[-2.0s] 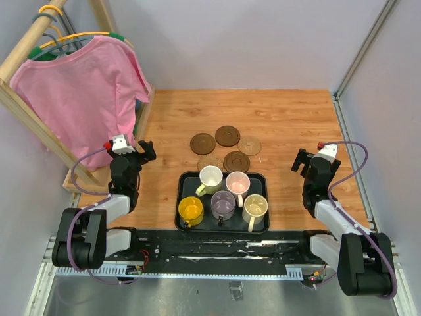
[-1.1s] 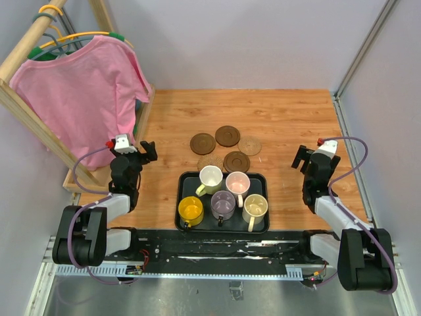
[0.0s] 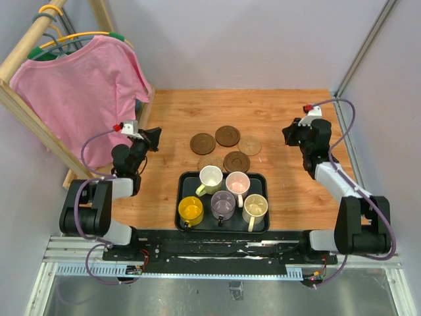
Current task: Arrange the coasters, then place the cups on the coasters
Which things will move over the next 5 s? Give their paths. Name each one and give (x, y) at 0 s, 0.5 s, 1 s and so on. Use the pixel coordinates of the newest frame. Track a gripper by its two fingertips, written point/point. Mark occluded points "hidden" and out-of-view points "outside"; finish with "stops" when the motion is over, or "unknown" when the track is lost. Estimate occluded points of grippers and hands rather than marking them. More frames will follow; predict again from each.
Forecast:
dark brown wooden coaster: (237, 163) (237, 163) (237, 163) (237, 163) (255, 158) (273, 154) (279, 147) (283, 142) stops
light woven coaster: (249, 145) (249, 145) hidden hidden hidden (254, 138) stops
light woven coaster: (210, 165) (210, 165) (210, 165) (210, 165) (210, 165) (210, 165) (210, 165) (210, 165) (210, 165) (209, 164) (196, 162)
robot's left gripper: (160, 128)/(160, 128) (185, 129)/(185, 129) (189, 132)/(189, 132) (188, 134)/(189, 135) (188, 134)/(189, 135) (189, 134)/(189, 134) (188, 135)/(188, 136) (199, 145)/(201, 146) (207, 161)/(209, 162) (204, 163)/(205, 163) (193, 161)/(193, 161)
robot's right gripper: (283, 130)/(283, 130) (247, 142)/(248, 142) (234, 157)/(234, 157) (238, 161)/(238, 161) (259, 157)/(259, 157) (284, 150)/(284, 150) (281, 138)/(281, 138) (278, 134)/(281, 135) (272, 141)/(276, 141) stops

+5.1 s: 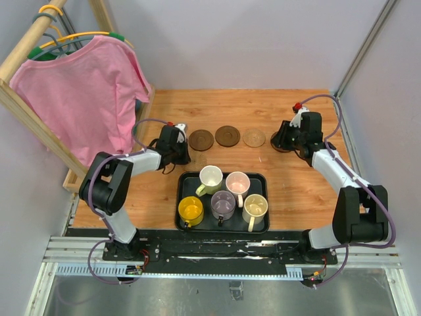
light woven coaster: (194, 161) (180, 151) (174, 142) (178, 136) stops
robot's left gripper: (189, 160)/(189, 160) (177, 148)/(177, 148) (171, 138)/(171, 138) (174, 134)/(174, 134) (175, 128)/(176, 128) (197, 133)/(197, 133) (205, 130)/(205, 130) (206, 137)/(206, 137) (207, 137)/(207, 137) (207, 137)/(207, 137) (206, 116)/(206, 116)
robot's right gripper: (272, 141)/(276, 141) (270, 141)/(275, 142) (267, 143)/(272, 143) (265, 143)/(269, 143) (255, 134)/(256, 134) (239, 134)/(239, 134) (231, 134)/(232, 134) (228, 135)/(228, 135) (230, 139)/(230, 139) (231, 141)/(231, 141) (232, 124)/(233, 123)

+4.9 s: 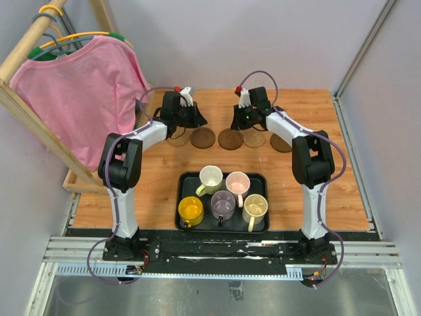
robot's left gripper: (207, 122)/(207, 122) (189, 131)/(189, 131) (182, 130)/(182, 130) (179, 136)/(179, 136) (176, 138)/(176, 138) (178, 131)/(178, 131) (192, 127)/(192, 127) (205, 132)/(205, 132) (208, 135)/(208, 135) (207, 138)/(207, 138) (206, 139)/(206, 139)
robot's right gripper: (231, 128)/(232, 128) (242, 132)/(243, 132) (246, 135)/(247, 135) (243, 136)/(245, 136) (240, 134)/(241, 134) (236, 133)/(237, 133) (236, 133)/(237, 133) (241, 136)/(243, 135) (254, 135)/(255, 135) (253, 138)/(254, 138) (254, 140)/(255, 140)

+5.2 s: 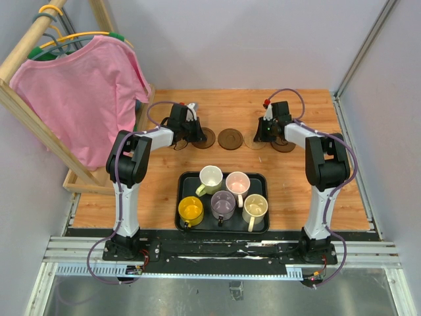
robot's left gripper: (206, 139)/(206, 139) (206, 139)/(206, 139) (206, 136)/(206, 136) (203, 137)/(203, 137) (203, 136)/(203, 136) (199, 140)/(199, 140) (194, 148)/(194, 148) (179, 150)/(179, 150) (159, 153)/(160, 153) (153, 156)/(157, 155) (148, 158)/(162, 153)
robot's right gripper: (255, 140)/(256, 140) (256, 140)/(257, 140) (256, 125)/(258, 125) (273, 129)/(276, 129) (295, 138)/(295, 139) (296, 136)/(309, 140) (307, 139)/(319, 142) (309, 143)/(331, 152) (312, 143)/(333, 152) (310, 143)/(331, 152) (306, 144)/(327, 153)

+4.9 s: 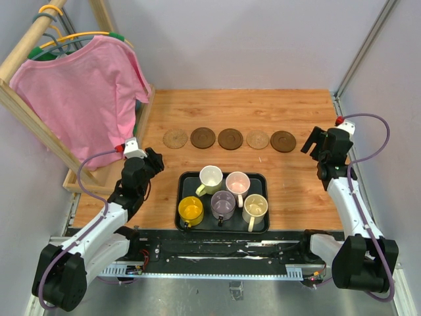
robot's left gripper: (149, 157)/(160, 154) (148, 161)/(165, 156) (153, 164)/(169, 159) (158, 169)/(174, 164) stops
robot's right gripper: (309, 143)/(329, 152) (293, 151)/(316, 157) (271, 177)/(295, 177) (262, 199)/(282, 196) (253, 214)/(272, 206) (248, 219)/(268, 211) (255, 222)/(277, 215) (260, 223)/(277, 219) (258, 226)/(269, 222) (260, 224)/(263, 223) (261, 224)/(264, 223)

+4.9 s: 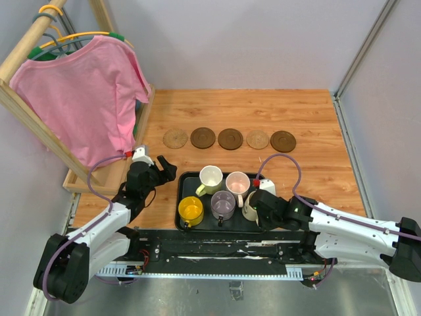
cream mug: (255, 206) (260, 197) (263, 192) hidden (293, 137) (289, 126) (287, 130) (286, 134) stops
robot's right gripper: (260, 223)/(263, 223) (261, 220)/(263, 218) (275, 204)/(278, 203) (293, 173)/(296, 173) (294, 155)/(297, 156) (288, 139)/(291, 139) (288, 145)/(290, 145) stops

